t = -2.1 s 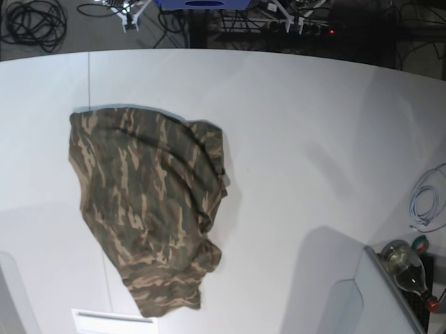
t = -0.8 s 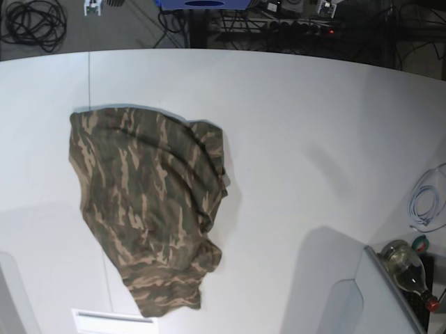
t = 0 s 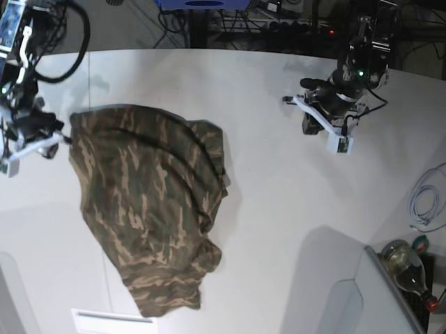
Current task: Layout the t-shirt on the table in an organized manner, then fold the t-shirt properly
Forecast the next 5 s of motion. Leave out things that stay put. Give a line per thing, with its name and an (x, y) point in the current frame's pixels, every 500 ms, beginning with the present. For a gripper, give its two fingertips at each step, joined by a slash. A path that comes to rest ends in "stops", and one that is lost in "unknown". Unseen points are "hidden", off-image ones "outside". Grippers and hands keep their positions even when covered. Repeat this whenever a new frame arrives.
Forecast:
camouflage t-shirt: (151, 198) (151, 198) (151, 198) (140, 198) (130, 198) (128, 199) (161, 203) (171, 190) (163, 181) (156, 176) (150, 173)
robot's left gripper: (310, 130)/(310, 130) (309, 139)/(300, 139) (303, 138)/(301, 139) (231, 149)/(228, 148) (216, 168)/(196, 163) (181, 166)/(180, 166) (275, 189)/(274, 189) (255, 130)/(254, 130) (271, 112)/(239, 107) (363, 119)/(341, 122) (306, 127)/(306, 127)
robot's right gripper: (48, 151)/(38, 146) (75, 185)/(49, 171) (82, 163)/(79, 162) (45, 175)/(44, 174) (46, 174)/(44, 174) (45, 171)/(44, 170) (50, 175)/(48, 174) (63, 163)/(61, 162) (62, 163)/(33, 150) (105, 136)/(82, 123) (66, 135)/(65, 135)

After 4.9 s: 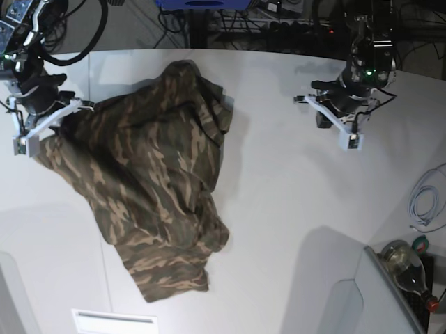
camouflage t-shirt: (150, 173) (150, 173) (150, 173) (150, 171) (147, 171) (141, 173) (138, 174) (138, 174) (137, 175) (135, 179) (136, 191)
robot's left gripper: (324, 127)/(324, 127) (260, 153)/(228, 145) (200, 186)/(171, 179) (206, 223)/(204, 223) (126, 250)/(124, 249) (180, 246)/(141, 241) (360, 194)/(324, 200) (402, 139)/(370, 144) (374, 137)/(341, 138) (252, 145)/(218, 127) (164, 132)/(138, 106)
robot's right gripper: (68, 137)/(66, 137) (69, 130)/(68, 129) (71, 127)/(69, 126) (72, 132)/(71, 132) (56, 124)/(55, 124) (90, 107)/(67, 115) (186, 94)/(163, 111) (204, 126)/(178, 137) (176, 127)/(174, 128) (151, 123)/(150, 123) (125, 132)/(124, 132)

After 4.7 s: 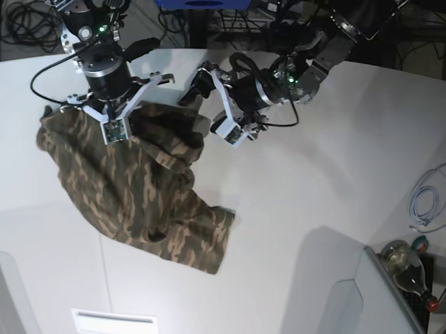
camouflage t-shirt: (134, 181) (137, 197) (139, 210) (139, 209) (141, 209) (141, 209) (141, 209) (141, 209) (141, 209) (141, 209) (125, 206)
robot's left gripper: (213, 132)/(184, 108) (170, 160)/(141, 139) (191, 202)/(158, 184) (181, 177)/(148, 158) (249, 218)/(212, 206) (381, 172)/(348, 173) (384, 174)/(351, 175) (363, 175)/(329, 173) (303, 195)/(269, 188) (360, 180)/(327, 179) (363, 181)/(330, 181)
robot's right gripper: (134, 135)/(132, 135) (123, 126)/(122, 126) (92, 134)/(91, 134) (117, 127)/(74, 128) (137, 138)/(111, 129) (164, 144)/(143, 131) (135, 143)/(118, 123) (116, 128)/(115, 127) (116, 123)/(103, 110) (114, 160)/(100, 144) (82, 185)/(82, 184)

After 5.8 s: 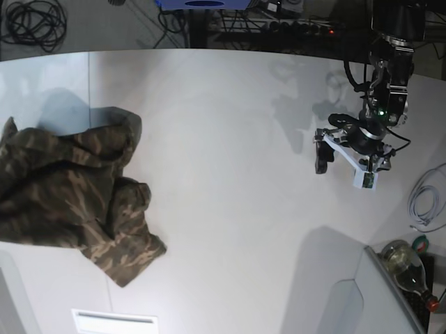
camouflage t-shirt: (73, 195) (101, 200) (209, 195) (254, 192) (240, 194) (188, 198) (176, 199) (173, 200) (171, 200) stops
robot's left gripper: (355, 177)/(321, 173) (359, 179)/(324, 175) outside/(424, 144) outside (438, 138)/(408, 142) (436, 137)/(407, 141) (435, 138)/(406, 142) (436, 137)/(406, 141) (365, 160)/(330, 153) (344, 186)/(309, 184) (328, 205)/(298, 208)
robot's right gripper: outside (60, 251)/(59, 251) (325, 241)/(324, 241) (329, 270)/(328, 270) (91, 203)/(90, 203) (33, 204)/(18, 194) (147, 164)/(110, 177) (144, 163)/(109, 172) (116, 162)/(115, 162) (109, 155)/(108, 156) (109, 157)/(108, 157)

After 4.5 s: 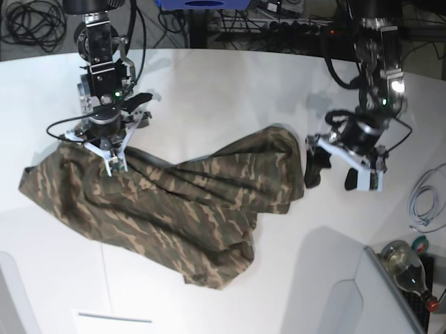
camouflage t-shirt: (169, 200) (169, 200) (172, 200) (186, 204) (192, 184) (197, 181) (197, 181) (197, 181) (197, 181) (197, 184) (186, 217)
robot's left gripper: (344, 186)/(309, 184) (328, 205)/(298, 208) (294, 194)/(293, 194) (320, 237)/(319, 236) (317, 133)/(316, 133) (354, 142)/(322, 129) (341, 178)/(309, 166) (329, 164)/(308, 156) (316, 161)/(315, 161) (320, 183)/(320, 182) (315, 237)/(315, 237)
robot's right gripper: (109, 155)/(108, 156) (109, 157)/(108, 157) (109, 157)/(108, 157) (113, 169)/(112, 169) (125, 121)/(124, 121) (125, 121)/(124, 121) (123, 124)/(123, 125) (123, 125)/(122, 125) (123, 125)/(122, 125) (123, 130)/(122, 130) (106, 179)/(105, 180)

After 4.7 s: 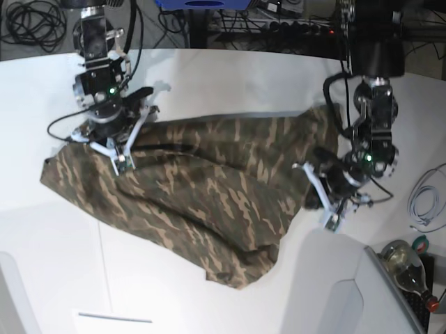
camouflage t-shirt: (197, 186) (178, 238) (161, 286) (158, 249) (155, 207) (155, 198) (155, 198) (155, 197) (166, 191) stops
robot's left gripper: (313, 205)/(312, 204) (308, 282)/(307, 282) outside (349, 203)/(349, 203) (335, 161)/(335, 161) (331, 156)/(294, 148) (291, 142)/(266, 143) (268, 143)/(252, 144) (292, 140)/(292, 140) (299, 146)/(299, 146) (299, 146)/(298, 146)
robot's right gripper: (119, 152)/(118, 152) (85, 219)/(84, 219) outside (79, 168)/(78, 169) (92, 148)/(91, 148) (109, 126)/(77, 137) (123, 135)/(89, 145) (40, 143)/(14, 129) (34, 123)/(17, 106) (42, 133)/(27, 118) (61, 126)/(56, 123)

